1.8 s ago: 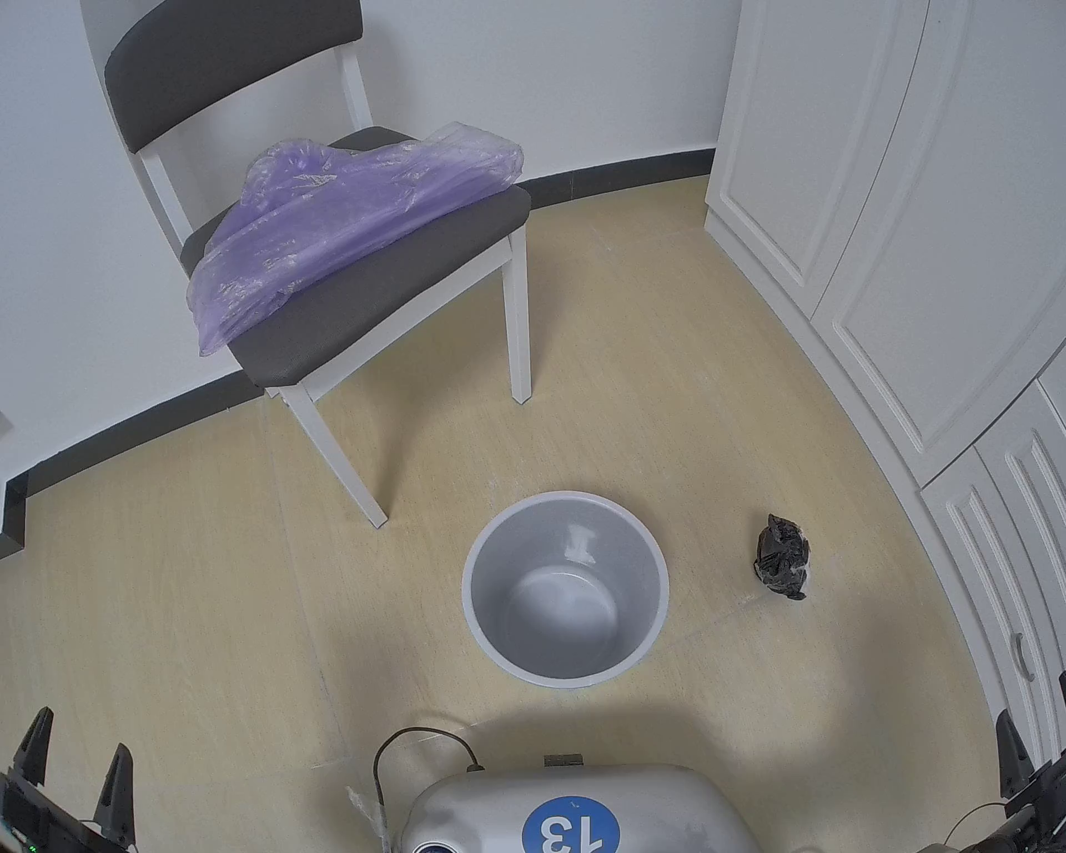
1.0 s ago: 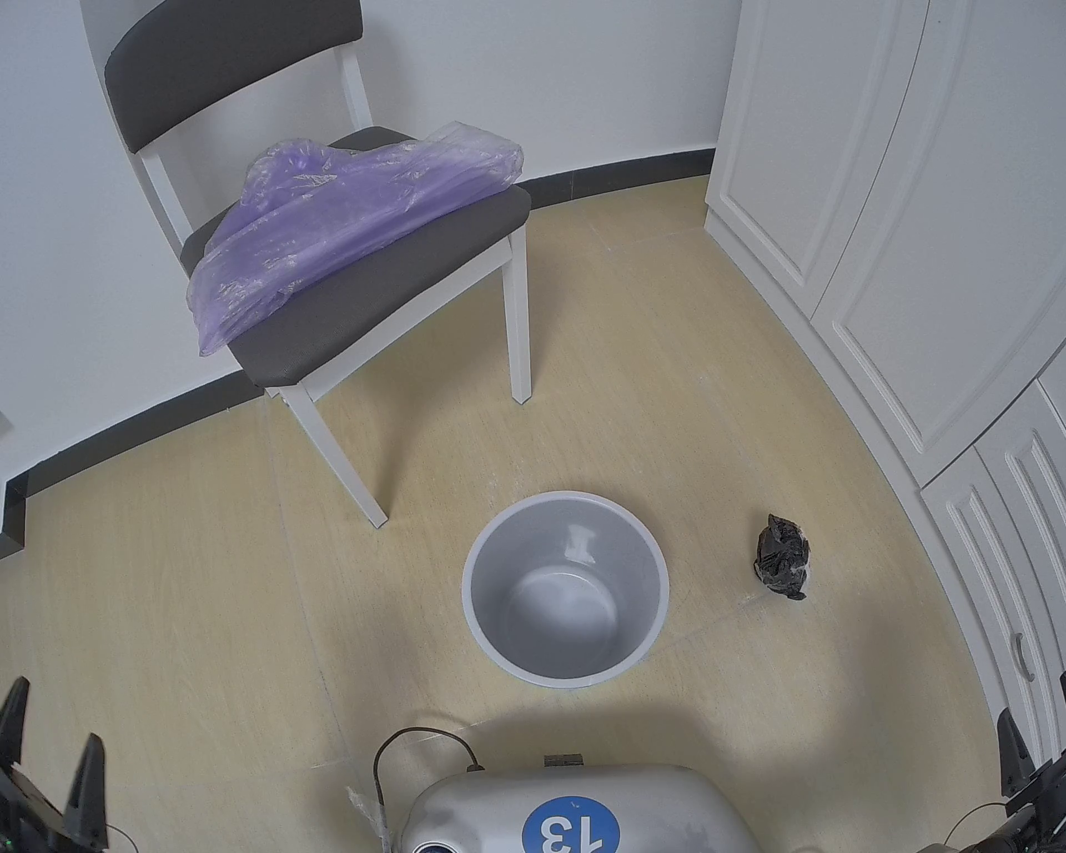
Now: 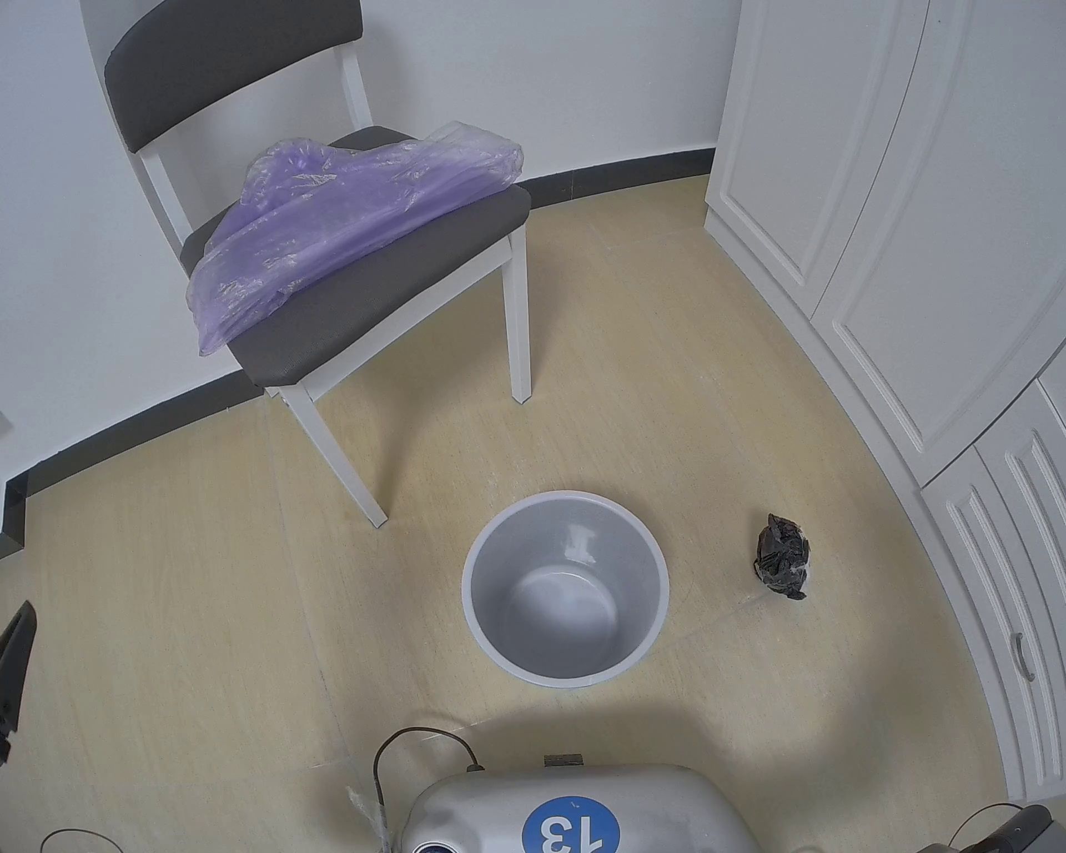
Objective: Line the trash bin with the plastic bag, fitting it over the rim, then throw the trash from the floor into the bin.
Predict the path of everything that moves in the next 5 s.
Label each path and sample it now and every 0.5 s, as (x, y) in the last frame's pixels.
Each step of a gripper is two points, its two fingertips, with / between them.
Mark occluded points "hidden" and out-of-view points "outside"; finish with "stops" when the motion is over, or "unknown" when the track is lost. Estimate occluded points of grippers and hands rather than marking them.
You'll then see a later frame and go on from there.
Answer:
purple plastic bag: (338, 220) (338, 220) (338, 220) (338, 220) (338, 219) (338, 216) (337, 214) (336, 212) (334, 201) stops
robot's left gripper: outside/(42, 608) (28, 511)/(108, 556) (75, 403)/(155, 434) (116, 349)/(190, 367) (135, 342)/(207, 357) (151, 333)/(223, 343) (155, 324)/(226, 330) (198, 312)/(202, 312) (227, 250)/(230, 250) (245, 161)/(250, 161) (249, 72)/(254, 72)
robot's right gripper: outside (1049, 392)/outside (1023, 375)/outside (1022, 363)/outside (1029, 357)/outside (1032, 355)/outside (1030, 357)/outside (1012, 346)/(1057, 385) (927, 378)/(988, 412) (829, 380)/(903, 411) (751, 388)/(834, 417)

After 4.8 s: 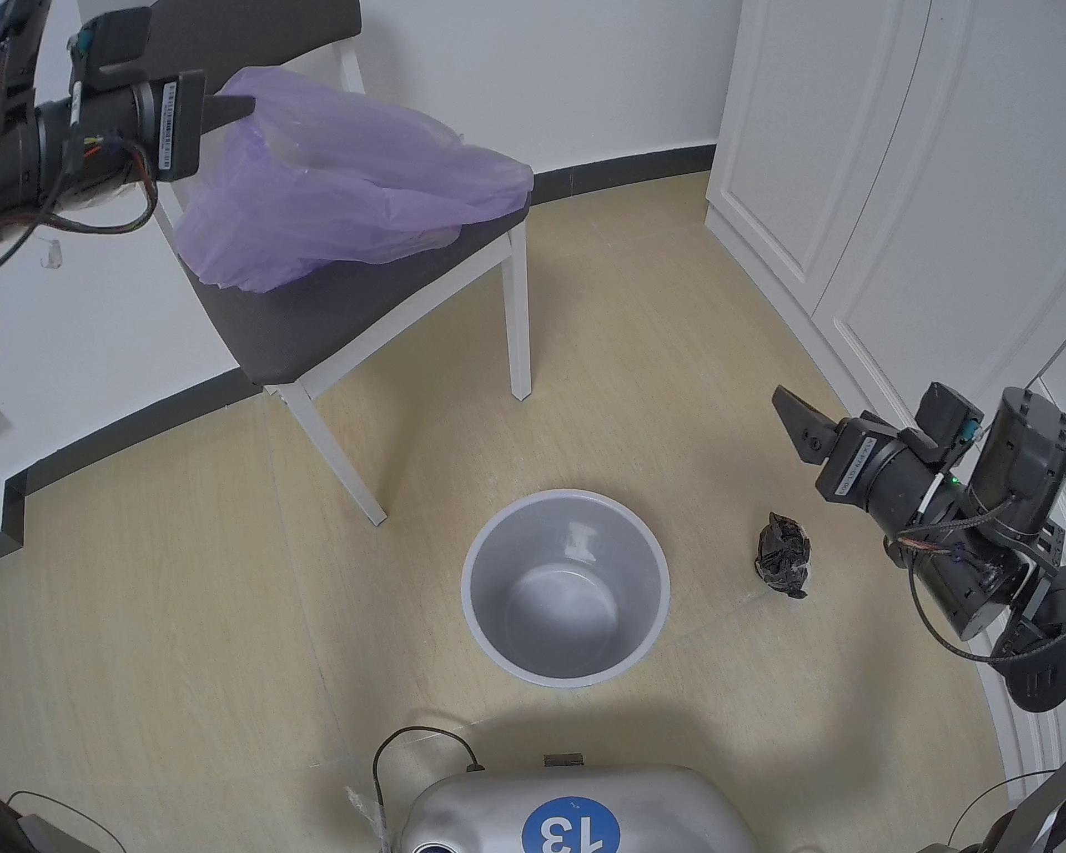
purple plastic bag: (330, 183) (335, 212) (340, 241) (345, 270) (333, 266) (321, 262) (313, 260) (328, 267) (379, 355) (447, 478) (493, 538)
robot's left gripper: (251, 100)/(256, 100) (237, 52)/(242, 52) (223, 32)/(228, 32) (211, 16)/(216, 16) outside outside outside outside (182, 170)/(186, 172) (179, 404)/(183, 407) (205, 482)/(209, 486)
robot's right gripper: (777, 389)/(859, 415) (714, 336)/(793, 382) (653, 399)/(731, 440) (648, 396)/(721, 439) (604, 402)/(676, 442) (569, 396)/(634, 442) (563, 401)/(624, 446) (593, 441)/(596, 443) (655, 470)/(659, 471) (730, 503)/(733, 503) (774, 521)/(778, 520)

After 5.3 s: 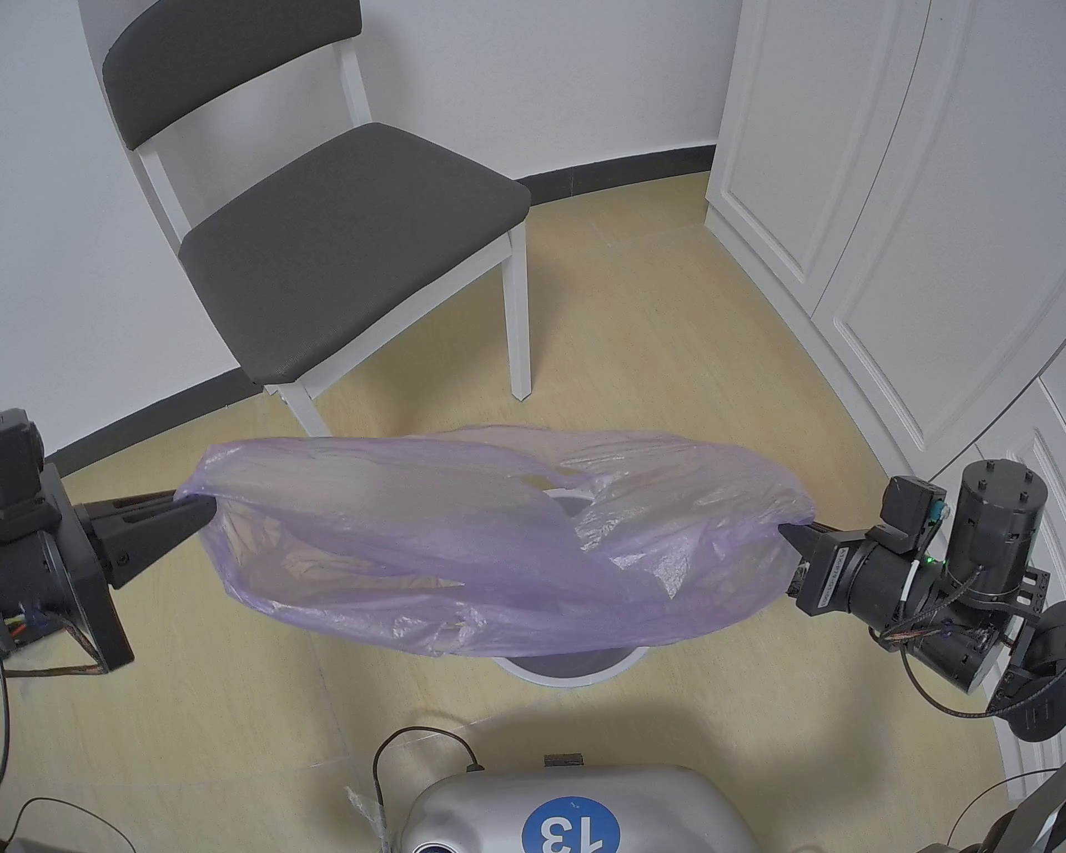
purple plastic bag: (505, 540) (510, 581) (538, 680) (546, 680) (546, 626) (555, 623) (556, 630) (553, 638) (547, 648) (542, 659) (538, 672)
robot's left gripper: (212, 517)/(215, 521) (201, 586)/(204, 591) (188, 690)/(192, 697) (213, 645)/(216, 651) (293, 632)/(297, 638) (336, 620)/(340, 626) (370, 616)/(374, 622) (376, 615)/(380, 622) (348, 611)/(352, 617) (329, 619)/(334, 625) (314, 621)/(318, 627)
robot's right gripper: (785, 522)/(789, 522) (823, 556)/(827, 556) (892, 621)/(895, 619) (880, 598)/(883, 596) (815, 563)/(819, 560) (776, 558)/(780, 555) (734, 564)/(739, 561) (723, 582)/(728, 579) (731, 597)/(735, 593) (755, 615)/(759, 611) (771, 629)/(775, 625)

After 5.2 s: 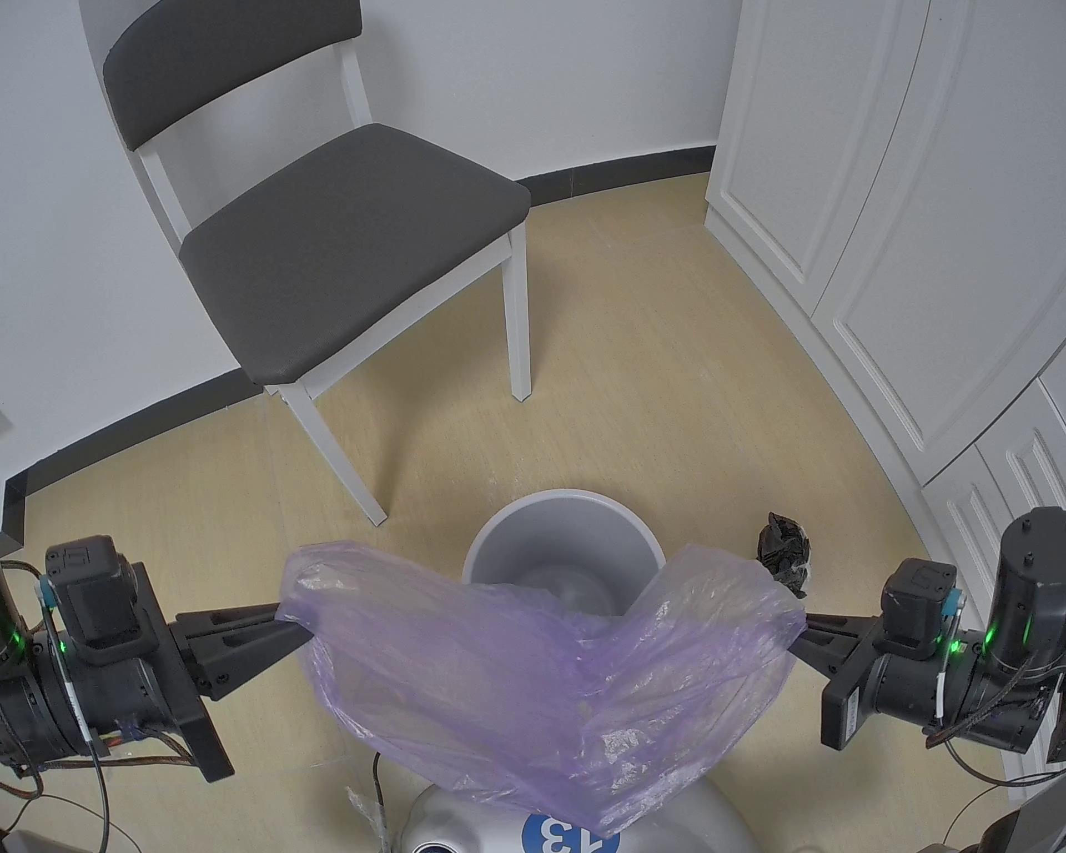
purple plastic bag: (536, 678) (536, 663) (537, 646) (538, 628) (535, 621) (525, 610) (526, 595) (544, 588) (561, 581) (569, 589) (574, 601)
robot's left gripper: (312, 625)/(317, 631) (319, 615)/(323, 621) (344, 610)/(348, 616) (373, 597)/(378, 603) (380, 584)/(385, 589) (358, 584)/(363, 589) (398, 524)/(403, 528) (472, 490)/(477, 493) (501, 512)/(506, 514) stops
robot's right gripper: (779, 626)/(783, 622) (759, 596)/(763, 592) (711, 577)/(716, 573) (688, 573)/(692, 569) (670, 563)/(675, 559) (624, 556)/(629, 553) (643, 535)/(648, 532) (660, 527)/(664, 525) (650, 541)/(654, 539) (644, 549)/(647, 548) (655, 561)/(659, 560)

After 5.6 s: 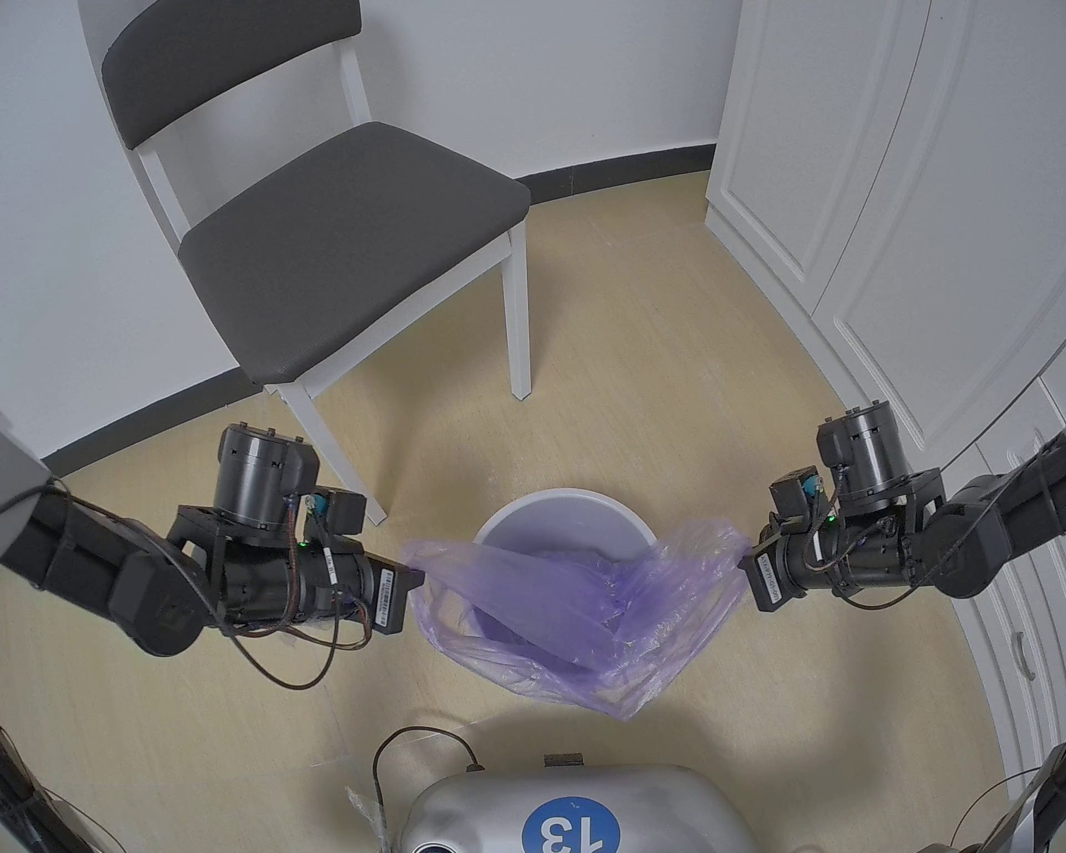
purple plastic bag: (580, 615) (575, 631) (570, 632) (572, 632) (581, 641) (568, 626) (574, 630) stops
robot's left gripper: (415, 584)/(419, 586) (405, 638)/(409, 640) (443, 587)/(447, 588) (426, 603)/(430, 605) (445, 621)/(448, 623) (433, 570)/(437, 571) (454, 569)/(457, 570) (462, 543)/(466, 544) (468, 552)/(472, 553) stops
robot's right gripper: (744, 561)/(747, 559) (746, 601)/(750, 598) (703, 580)/(706, 578) (736, 625)/(739, 623) (740, 629)/(743, 627) (726, 629)/(729, 627) (736, 662)/(739, 660) (747, 695)/(749, 692) (735, 714)/(749, 697) (718, 689)/(777, 622) (715, 696)/(768, 620)

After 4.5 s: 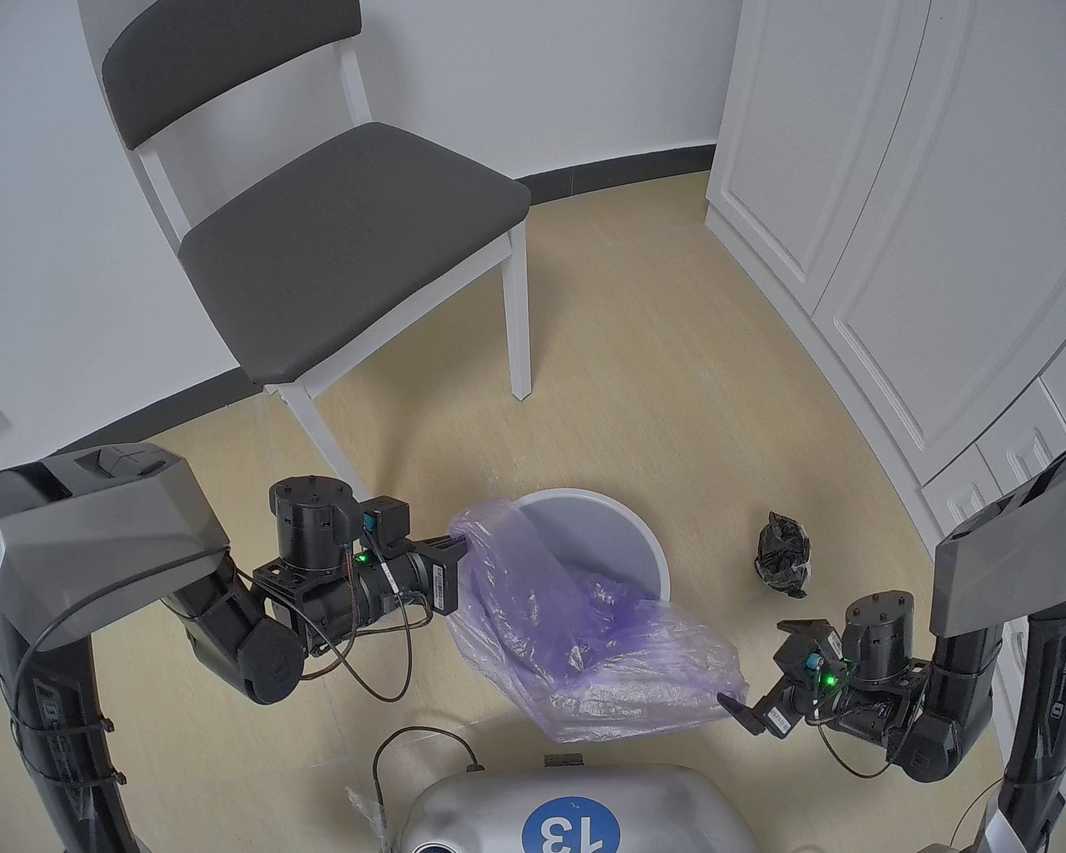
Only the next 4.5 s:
purple plastic bag: (578, 635) (577, 635) (577, 635) (576, 635) (569, 627) (568, 625) (568, 624) (568, 624) (568, 623) (571, 600)
robot's left gripper: (468, 544)/(471, 546) (472, 546)/(476, 547) (478, 544)/(481, 546) (430, 542)/(487, 564) (408, 549)/(480, 576) (409, 559)/(480, 587) (402, 562)/(473, 590) (398, 563)/(470, 591) (393, 555)/(466, 586) (390, 550)/(464, 588)
robot's right gripper: (718, 689)/(777, 622) (715, 696)/(768, 620) (571, 638)/(641, 568) (495, 655)/(564, 595) (510, 630)/(579, 581) (509, 607)/(583, 564) (516, 600)/(589, 560) (531, 607)/(559, 591) (559, 600)/(562, 598) (569, 480)/(573, 478)

